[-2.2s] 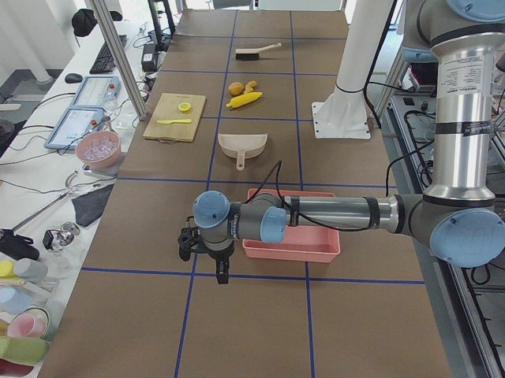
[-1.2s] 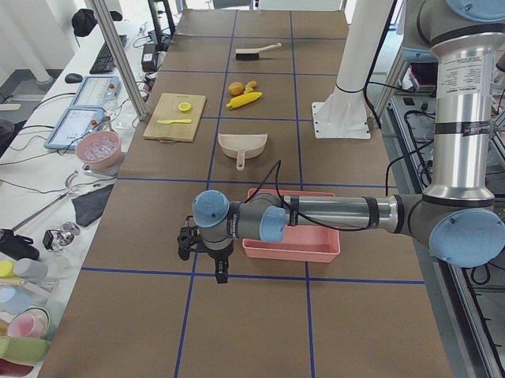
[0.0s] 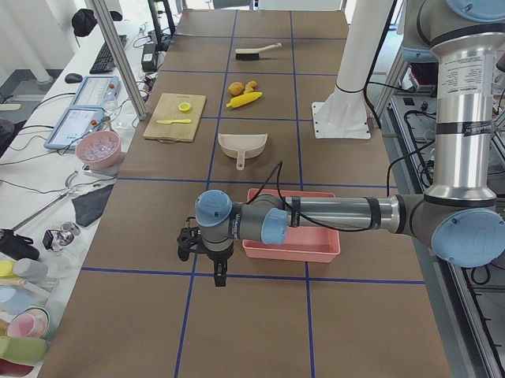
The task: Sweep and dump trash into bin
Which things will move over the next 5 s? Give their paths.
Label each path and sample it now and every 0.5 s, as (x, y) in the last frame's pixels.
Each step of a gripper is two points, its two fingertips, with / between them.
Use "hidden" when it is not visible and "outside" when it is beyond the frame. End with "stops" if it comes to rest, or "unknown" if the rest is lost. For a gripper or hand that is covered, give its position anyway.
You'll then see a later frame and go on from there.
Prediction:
robot's left gripper: (222, 281)/(224, 254) (221, 280)/(223, 253) (221, 280)/(223, 253) (220, 279)/(222, 252) (213, 259)/(215, 232) (199, 212)/(205, 189) (199, 168)/(214, 152) (207, 149)/(227, 139) (215, 145)/(237, 141) (221, 148)/(242, 146) (229, 155)/(249, 154)
robot's right gripper: (256, 10)/(257, 3) (257, 10)/(258, 3) (261, 11)/(262, 5) (264, 13)/(266, 8) (271, 22)/(273, 15) (277, 34)/(278, 26) (272, 43)/(273, 34) (267, 49)/(267, 40) (269, 52)/(269, 43) (272, 55)/(272, 47) (272, 55)/(272, 49)

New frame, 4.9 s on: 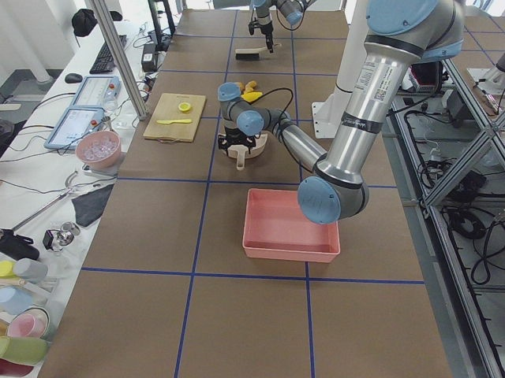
beige dustpan: (242, 147) (242, 147) (242, 147) (240, 147) (237, 147) (232, 143) (229, 129) (231, 124) (233, 119) (235, 119) (237, 120)
hand brush with black bristles: (254, 53) (253, 52) (252, 52) (247, 54) (242, 55) (237, 55) (235, 51) (238, 52) (240, 53) (244, 62) (249, 74)
robot's left gripper: (228, 154)/(248, 153) (230, 161)/(249, 160) (229, 167)/(248, 166) (236, 171)/(244, 170) (236, 171)/(242, 170) (233, 167)/(239, 167) (231, 149)/(237, 149) (231, 139)/(238, 139) (232, 137)/(239, 136) (236, 138)/(242, 138) (237, 139)/(243, 138)
robot's right gripper: (272, 55)/(272, 48) (273, 54)/(273, 51) (271, 54)/(271, 52) (265, 58)/(265, 55) (262, 57)/(262, 55) (258, 55)/(257, 53) (255, 52)/(254, 50) (259, 49)/(259, 48) (261, 51)/(261, 51) (264, 62)/(263, 62) (270, 74)/(269, 74)

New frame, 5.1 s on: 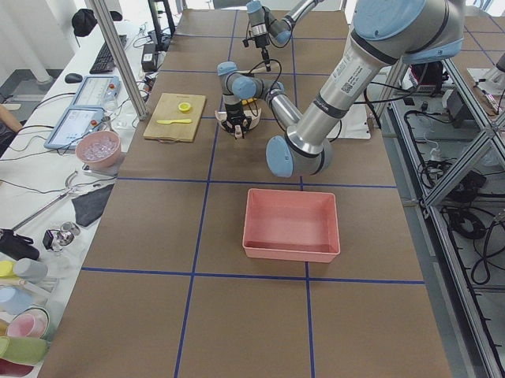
hand brush with black bristles: (249, 76) (249, 74) (251, 73) (252, 76) (253, 80) (250, 84) (248, 87) (246, 89) (244, 91) (241, 84) (234, 82)
yellow corn cob: (245, 99) (245, 99) (245, 99) (245, 100) (245, 101) (247, 104) (246, 107) (245, 109) stops
robot's right gripper: (270, 74)/(269, 74) (269, 72)/(269, 72) (272, 70)/(271, 70) (275, 73)/(275, 73) (274, 77)/(274, 77) (272, 83)/(272, 83) (270, 87)/(270, 87) (270, 93)/(270, 93) (269, 94)/(269, 94) (265, 85)/(266, 85) (254, 76)/(254, 76)

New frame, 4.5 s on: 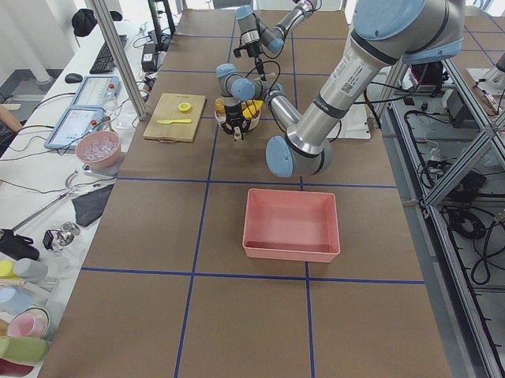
hand brush with black bristles: (241, 84) (234, 82) (227, 80) (234, 90) (234, 93) (234, 96) (232, 93) (232, 84) (240, 74) (246, 80) (252, 86)
brown potato: (222, 104) (222, 104) (222, 104) (222, 107) (222, 111) (223, 114) stops
robot's right gripper: (265, 85)/(265, 85) (254, 76)/(254, 76) (251, 80)/(250, 81) (257, 88)/(256, 88) (254, 92)/(253, 92) (258, 96)/(256, 96) (259, 96)/(258, 96) (250, 79)/(250, 79) (260, 72)/(260, 72) (272, 79)/(272, 78) (277, 85)/(278, 85)

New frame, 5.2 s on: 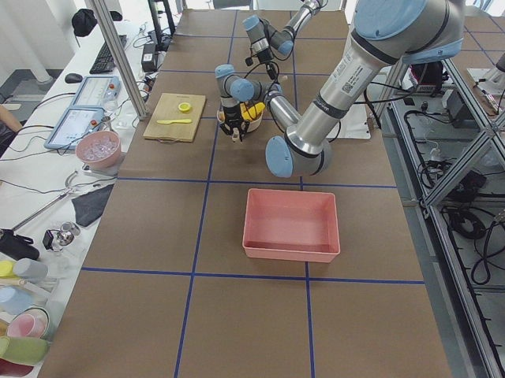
beige dustpan: (239, 122) (239, 122) (238, 121) (237, 120) (235, 118) (232, 114) (230, 110) (221, 106) (206, 106) (197, 115) (187, 124)
hand brush with black bristles: (255, 88) (252, 92) (250, 95) (247, 94) (243, 91) (236, 78) (227, 64) (222, 54) (220, 49) (218, 45) (217, 41)
yellow corn cob: (249, 113) (248, 113) (247, 113) (245, 115) (242, 116) (240, 112) (237, 107) (231, 100) (219, 95) (211, 102) (202, 110)
brown potato: (226, 116) (226, 115) (226, 115) (224, 114) (222, 113) (220, 109) (217, 104) (208, 101) (192, 103) (183, 113) (173, 122)
tan ginger root: (240, 110) (240, 111) (239, 111) hidden hidden hidden hidden hidden hidden hidden (185, 123)
robot's left gripper: (235, 141)/(241, 141) (235, 141)/(241, 141) (234, 141)/(240, 141) (233, 142)/(239, 141) (229, 142)/(235, 142) (227, 141)/(233, 142) (224, 136)/(230, 137) (219, 134)/(225, 134) (203, 135)/(210, 134) (191, 139)/(199, 137) (205, 153)/(213, 150)
robot's right gripper: (278, 88)/(279, 88) (278, 94)/(278, 93) (275, 97)/(275, 96) (273, 100)/(273, 99) (269, 96)/(269, 96) (260, 80)/(261, 79) (247, 61)/(249, 61) (243, 54)/(244, 54) (240, 52)/(240, 52) (233, 49)/(233, 48) (234, 45)/(233, 44)

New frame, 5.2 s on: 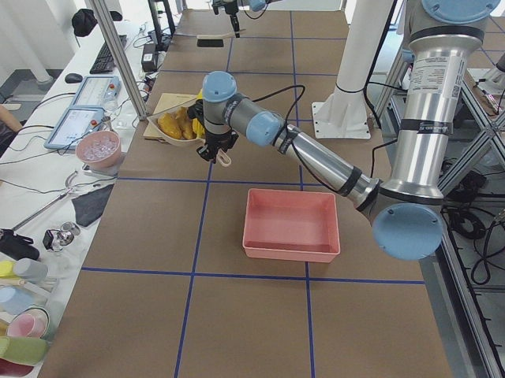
beige dustpan: (184, 128) (204, 146) (235, 162) (261, 176) (269, 189) (278, 201) (286, 210) (293, 214) (300, 218) (308, 222) (318, 227)
hand brush with black bristles: (216, 39) (236, 37) (242, 33) (245, 30) (245, 31) stops
yellow corn cob: (199, 113) (220, 133) (249, 149) (274, 164) (282, 175) (290, 186) (298, 197) (305, 204) (312, 212) (319, 218) (327, 222)
brown potato: (170, 126) (190, 150) (219, 167) (244, 182) (252, 193) (260, 204) (269, 213) (276, 217) (283, 220) (290, 224) (296, 226)
tan ginger root: (185, 123) (204, 145) (233, 162) (258, 177) (266, 188) (275, 198) (283, 207) (290, 211) (297, 215) (304, 220) (312, 225)
robot's left gripper: (214, 162)/(221, 158) (239, 186)/(246, 181) (271, 204)/(278, 198) (300, 221)/(308, 216) (314, 231)/(321, 225) (318, 243)/(325, 237) (321, 248)/(328, 243) (325, 251)/(332, 245) (334, 254)/(342, 249) (342, 258)/(350, 253) (347, 261)/(355, 255)
robot's right gripper: (239, 41)/(238, 39) (256, 35)/(254, 33) (262, 31)/(262, 29) (264, 31)/(264, 29) (263, 32)/(263, 30) (263, 33)/(263, 31) (263, 34)/(263, 32) (262, 35)/(262, 29) (257, 34)/(257, 27) (246, 26)/(246, 18) (244, 11)/(245, 4)

